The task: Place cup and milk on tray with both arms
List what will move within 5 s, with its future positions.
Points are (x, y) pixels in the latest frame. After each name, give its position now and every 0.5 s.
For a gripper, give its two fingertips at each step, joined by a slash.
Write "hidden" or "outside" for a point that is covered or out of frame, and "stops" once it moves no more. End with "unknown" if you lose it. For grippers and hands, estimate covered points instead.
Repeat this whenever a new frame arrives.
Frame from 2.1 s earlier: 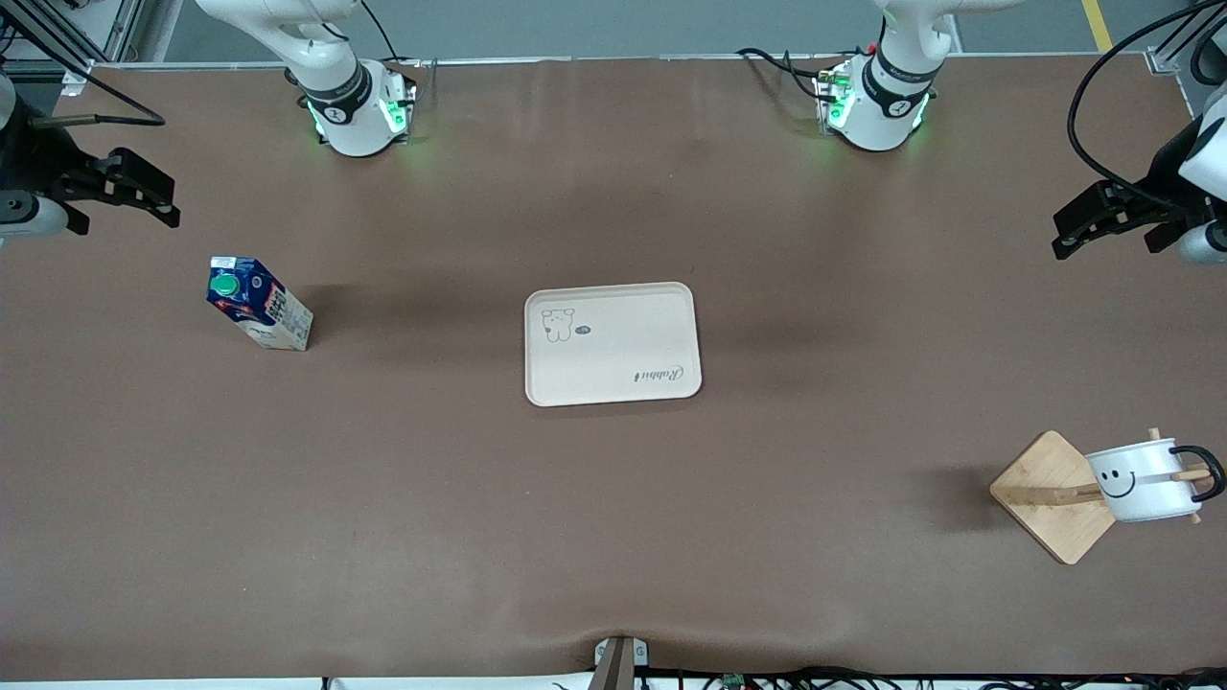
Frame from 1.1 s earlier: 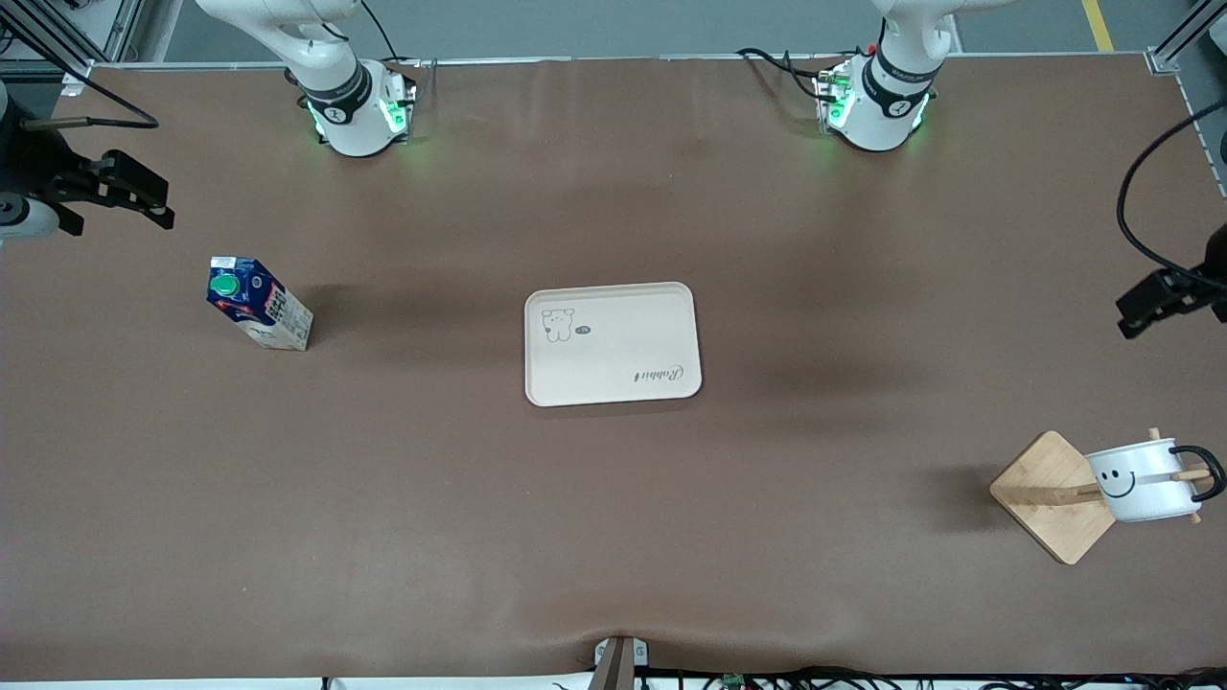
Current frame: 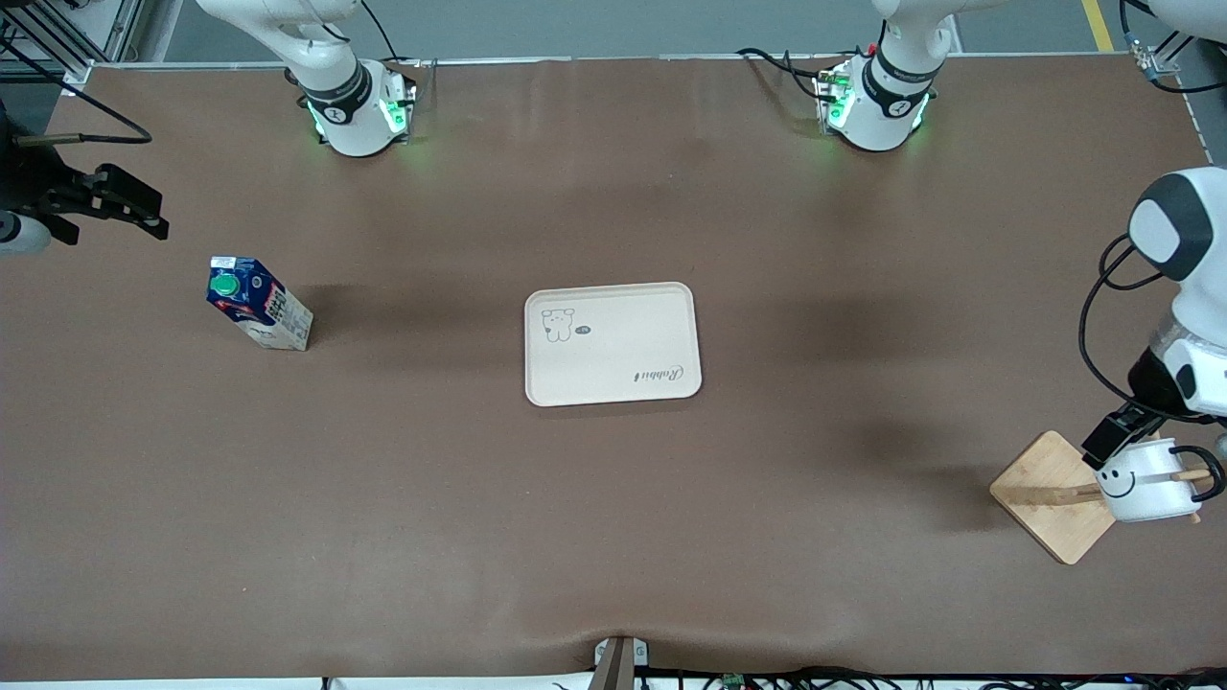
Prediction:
white smiley cup: (1147, 481) (1147, 481) (1147, 481) (1147, 481) (1146, 481) (1134, 486) (1123, 491) (1104, 473) (1057, 446) (912, 400) (803, 363)
robot's left gripper: (1094, 465)/(1141, 432) (1071, 463)/(1114, 430) (1069, 472)/(1109, 441) (1078, 481)/(1115, 456) (1081, 481)/(1099, 469) (1086, 484)/(1093, 479) (1069, 483)/(1076, 479) (1056, 456)/(1062, 452) (1016, 428)/(1023, 425) (875, 378)/(882, 376) (725, 330)/(731, 328)
robot's right gripper: (73, 231)/(158, 226) (69, 232)/(153, 229) (67, 232)/(151, 229) (56, 232)/(139, 231) (46, 235)/(129, 235) (45, 241)/(129, 241) (45, 241)/(129, 241) (48, 241)/(132, 241) (51, 244)/(133, 243) (58, 252)/(139, 251) (62, 279)/(136, 282)

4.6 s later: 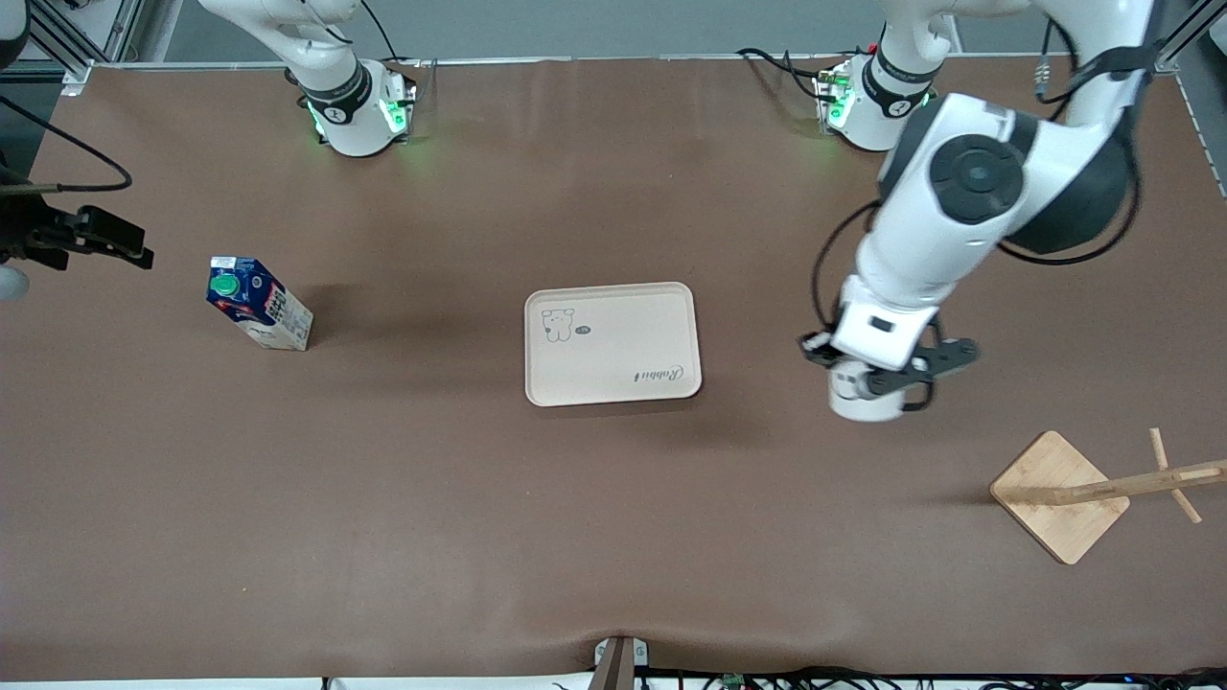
white smiley cup: (868, 387) (782, 355) (696, 322) (661, 308) stops
blue and white milk carton: (259, 303) (259, 303) (259, 303) (259, 303) (259, 303) (259, 303) (259, 303) (256, 302) (242, 298) (367, 311) (442, 314)
robot's left gripper: (827, 363)/(834, 360) (701, 325)/(707, 322) (640, 315)/(644, 311) (626, 309)/(630, 306) (628, 310)/(633, 306) (637, 307)/(642, 304) (628, 310)/(646, 295) (624, 322)/(666, 289) (720, 343)/(769, 309) (860, 364)/(920, 334) (1007, 356)/(1073, 325)
robot's right gripper: (63, 257)/(143, 256) (61, 282)/(134, 287) (126, 322)/(188, 325) (167, 310)/(224, 314) (176, 286)/(231, 291) (187, 282)/(241, 286) (201, 280)/(252, 284) (208, 275)/(246, 278) (185, 272)/(227, 270) (316, 286)/(357, 286) (476, 309)/(514, 312)

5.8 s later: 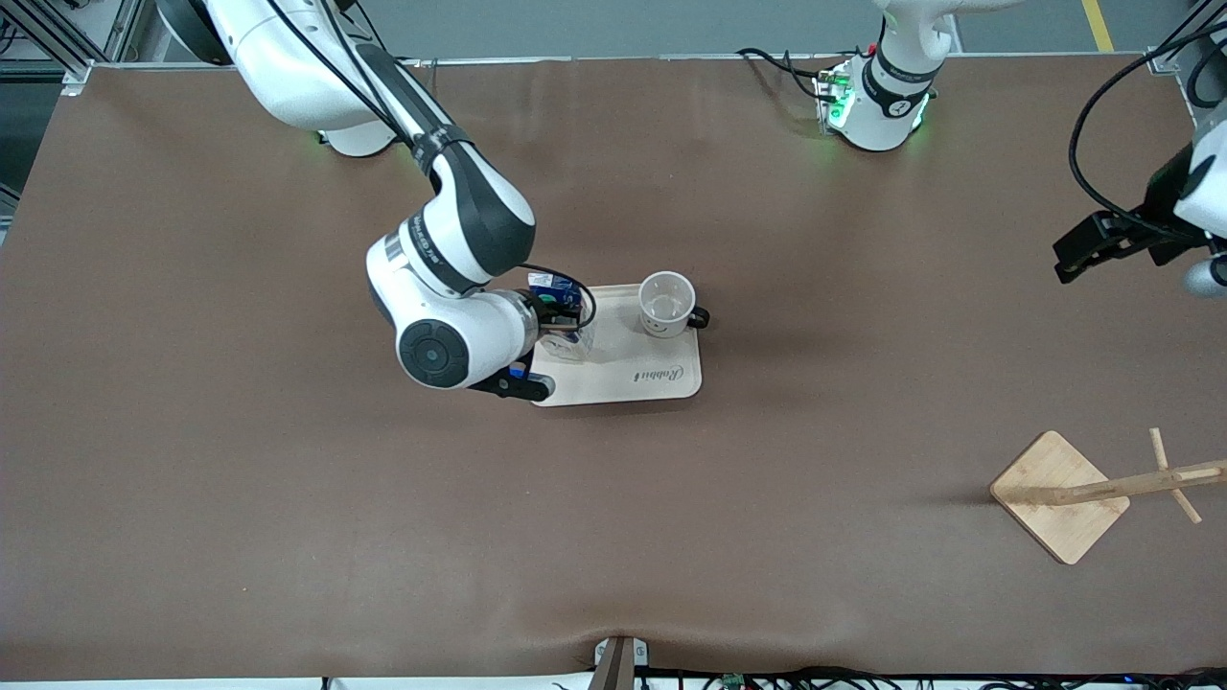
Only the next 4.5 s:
robot's left gripper: (1064, 276)/(1150, 260) (1053, 259)/(1139, 246) (1047, 258)/(1132, 245) (1045, 249)/(1129, 236) (1060, 239)/(1144, 231) (1064, 238)/(1147, 230) (1064, 233)/(1147, 224) (1074, 231)/(1158, 221) (1079, 229)/(1164, 220) (1083, 228)/(1169, 218)
robot's right gripper: (532, 299)/(568, 305) (525, 306)/(561, 307) (520, 307)/(563, 307) (512, 309)/(568, 309) (488, 321)/(547, 321) (336, 328)/(399, 337) (206, 305)/(270, 314) (192, 302)/(257, 313) (86, 297)/(154, 305) (50, 212)/(131, 221)

